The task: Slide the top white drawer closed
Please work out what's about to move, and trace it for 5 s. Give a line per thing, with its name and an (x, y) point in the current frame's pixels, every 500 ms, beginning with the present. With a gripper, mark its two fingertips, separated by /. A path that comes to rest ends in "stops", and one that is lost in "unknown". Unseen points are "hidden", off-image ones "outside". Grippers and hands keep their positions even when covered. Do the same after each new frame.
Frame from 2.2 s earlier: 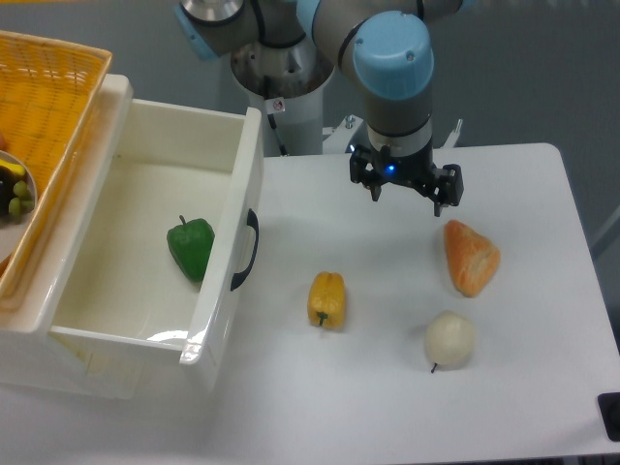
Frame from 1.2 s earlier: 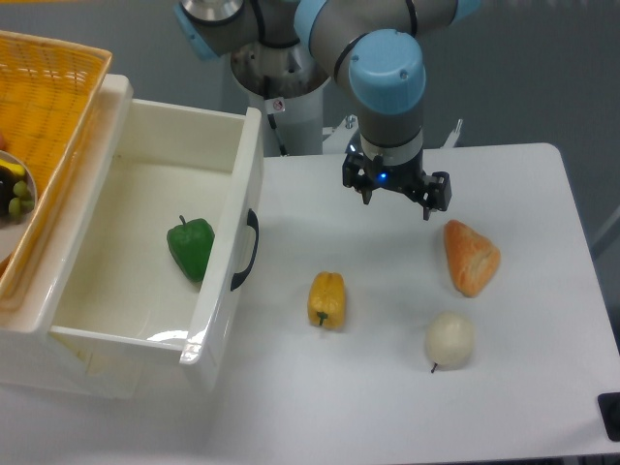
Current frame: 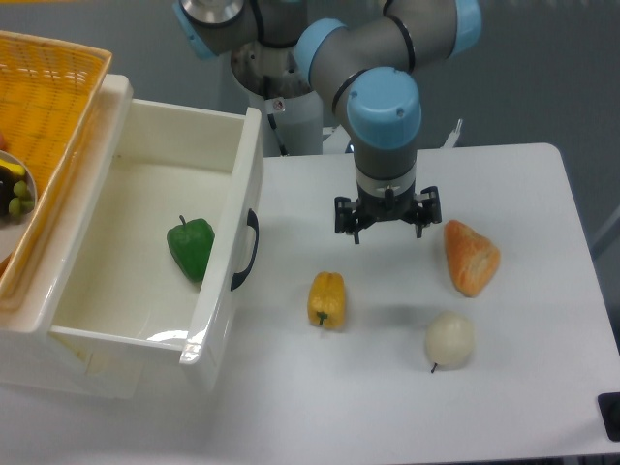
top white drawer: (158, 237) (158, 237) (158, 237) (158, 237) (158, 237) (158, 237) (158, 237) (158, 237) (155, 235) (150, 232) (144, 232)
green bell pepper: (191, 248) (191, 248) (191, 248) (191, 248) (191, 248) (191, 248) (191, 248) (191, 248) (188, 245) (182, 241) (176, 241)
gripper: (416, 233)/(360, 240) (382, 257)/(327, 262) (361, 266)/(307, 268) (351, 272)/(297, 272) (345, 276)/(292, 276) (341, 277)/(289, 276) (338, 276)/(286, 274) (333, 274)/(280, 272) (324, 274)/(272, 271) (319, 273)/(266, 269) (313, 273)/(259, 269)

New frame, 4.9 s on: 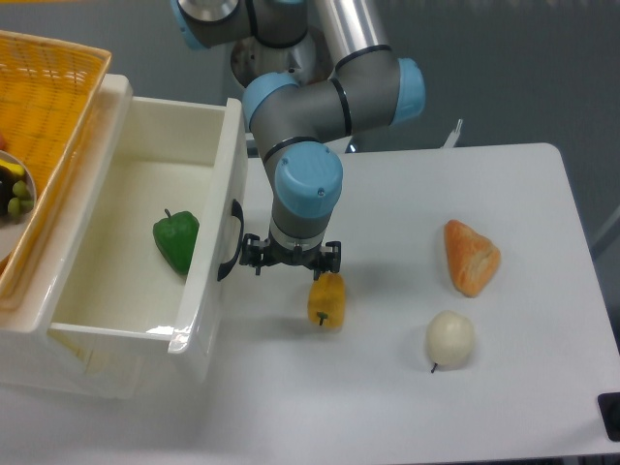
top white drawer: (145, 232) (139, 233) (131, 233) (122, 232) (111, 230) (99, 228) (88, 227) (78, 225) (68, 224) (60, 223) (57, 223)
green bell pepper: (177, 240) (170, 243) (161, 242) (151, 240) (139, 237) (126, 236) (113, 234) (103, 232) (98, 232) hidden hidden
gripper: (313, 273)/(260, 269) (309, 274)/(255, 269) (300, 271)/(246, 266) (290, 269)/(236, 263) (280, 265)/(226, 258) (265, 265)/(210, 258) (254, 263)/(198, 256) (242, 263)/(186, 255) (233, 262)/(178, 253) (223, 261)/(168, 252) (221, 262)/(166, 253)

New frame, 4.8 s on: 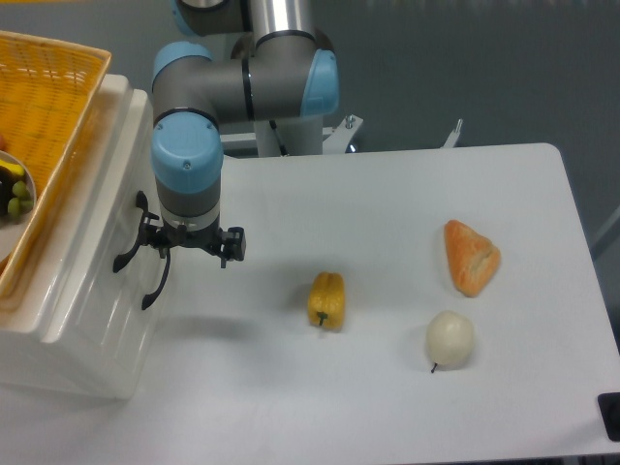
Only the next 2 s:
gripper: (222, 262)/(167, 253) (230, 263)/(174, 255) (328, 255)/(270, 250) (416, 237)/(359, 229) (495, 204)/(439, 192)

